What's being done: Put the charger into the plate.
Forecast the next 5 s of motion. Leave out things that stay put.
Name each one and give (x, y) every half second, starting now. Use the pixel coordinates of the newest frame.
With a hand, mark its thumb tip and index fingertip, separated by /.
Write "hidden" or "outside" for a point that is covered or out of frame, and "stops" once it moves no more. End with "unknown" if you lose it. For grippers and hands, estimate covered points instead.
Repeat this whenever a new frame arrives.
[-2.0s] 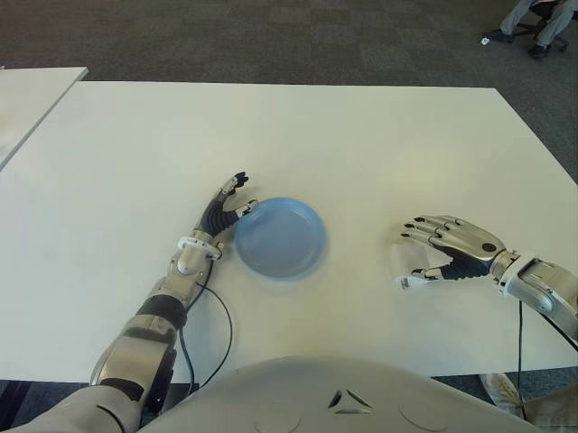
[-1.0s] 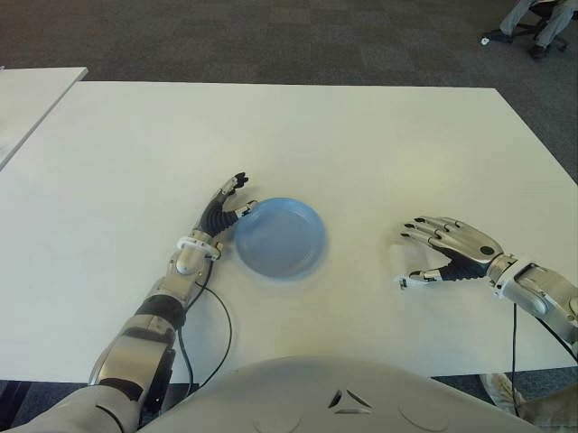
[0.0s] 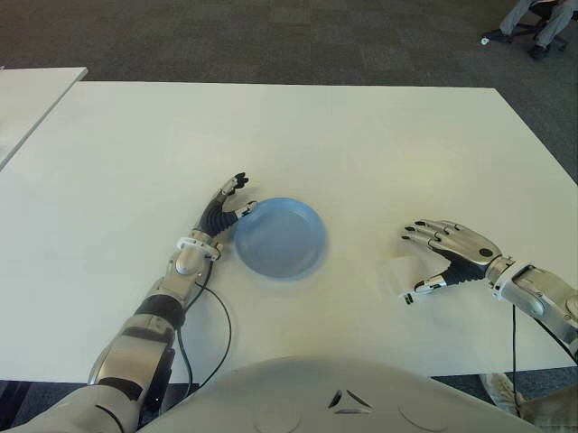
white charger: (407, 276) (406, 274) (404, 273) (402, 271) (400, 268) (400, 263) (400, 259) stops
right robot hand: (415, 289)/(402, 237) (412, 287)/(399, 235) (410, 286)/(397, 232) (410, 284)/(395, 231) (407, 280)/(395, 227) (406, 275)/(396, 223) (405, 269)/(397, 218) (405, 266)/(397, 214) (404, 263)/(396, 213) (402, 254)/(396, 212) (402, 254)/(396, 213)

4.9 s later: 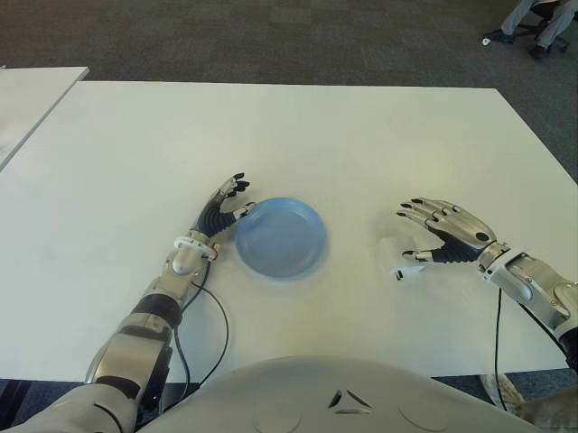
right robot hand: (402, 253)/(396, 213) (402, 255)/(396, 216) (402, 257)/(396, 217) (403, 257)/(396, 218) (402, 259)/(395, 219) (402, 260)/(395, 219) (407, 262)/(400, 221) (412, 265)/(404, 223) stops

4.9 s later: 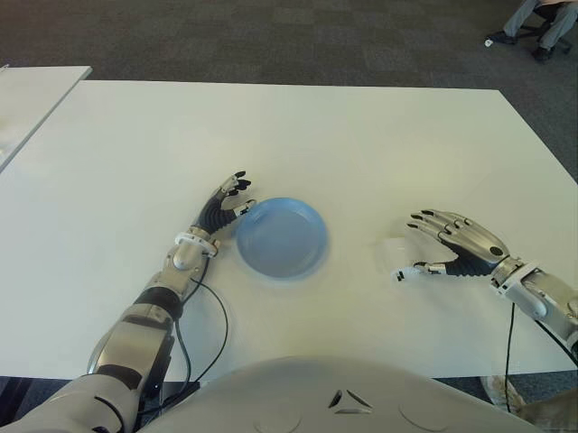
right robot hand: (414, 265)/(407, 225) (410, 265)/(403, 222) (406, 264)/(398, 219) (405, 265)/(397, 217) (404, 266)/(396, 214) (404, 266)/(396, 212) (403, 263)/(398, 212) (403, 260)/(400, 211) (402, 261)/(400, 213) (399, 264)/(398, 218) (396, 267)/(394, 224)

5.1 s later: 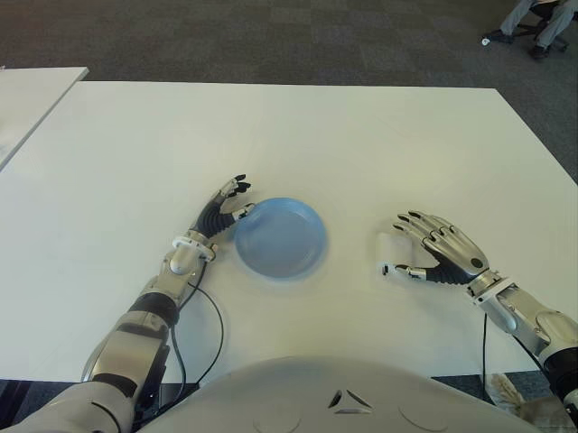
white charger: (396, 253) (396, 253) (396, 252) (396, 251) (396, 253) (396, 253) (396, 251) (396, 250) (395, 248) (393, 227) (383, 205)
right robot hand: (396, 268)/(394, 226) (390, 271)/(388, 229) (387, 271)/(385, 230) (387, 271)/(384, 229) (388, 272)/(384, 228) (389, 273)/(386, 228) (392, 274)/(393, 230) (393, 274)/(397, 231) (393, 270)/(398, 228) (395, 245)/(396, 204) (385, 224)/(385, 180)

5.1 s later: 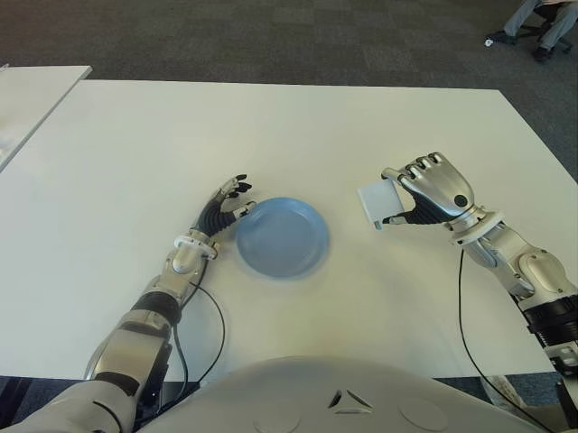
white charger: (380, 202) (353, 187) (341, 190) (330, 194) (320, 199) (311, 204) (297, 210) (289, 222) (289, 235) stops
left robot hand: (256, 203)/(247, 175) (249, 191)/(237, 166) (236, 182)/(219, 162) (226, 174)/(204, 159) (226, 174)/(204, 158) (227, 173)/(204, 158) (228, 174)/(205, 159) (229, 175)/(208, 159) (232, 176)/(211, 160) stops
right robot hand: (382, 221)/(383, 177) (356, 207)/(355, 161) (343, 211)/(342, 165) (332, 215)/(330, 169) (323, 219)/(320, 175) (314, 223)/(311, 180) (300, 229)/(298, 187) (294, 239)/(288, 198) (293, 239)/(274, 191) (284, 213)/(275, 173) (289, 193)/(288, 150)

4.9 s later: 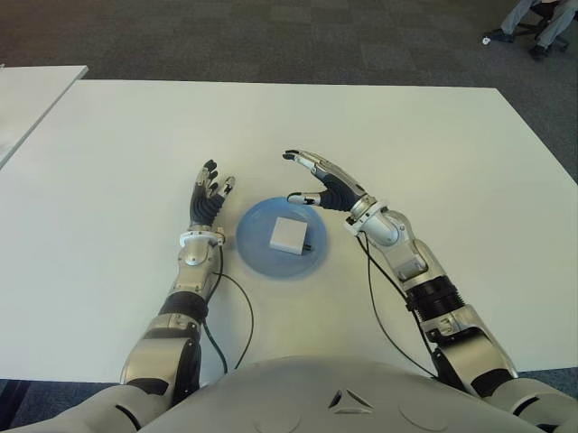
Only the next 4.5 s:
left robot hand: (233, 177)/(212, 161) (234, 177)/(214, 161) (233, 179)/(213, 161) (231, 182)/(212, 163) (230, 184)/(210, 164) (228, 187)/(208, 167) (226, 190)/(206, 169) (225, 192)/(205, 171) stops
right robot hand: (287, 198)/(283, 156) (298, 173)/(310, 124) (303, 169)/(323, 121) (303, 178)/(326, 137) (303, 184)/(329, 148) (306, 185)/(331, 151) (308, 186)/(333, 155) (316, 182)/(338, 157) (327, 175)/(347, 158) (334, 171)/(352, 159)

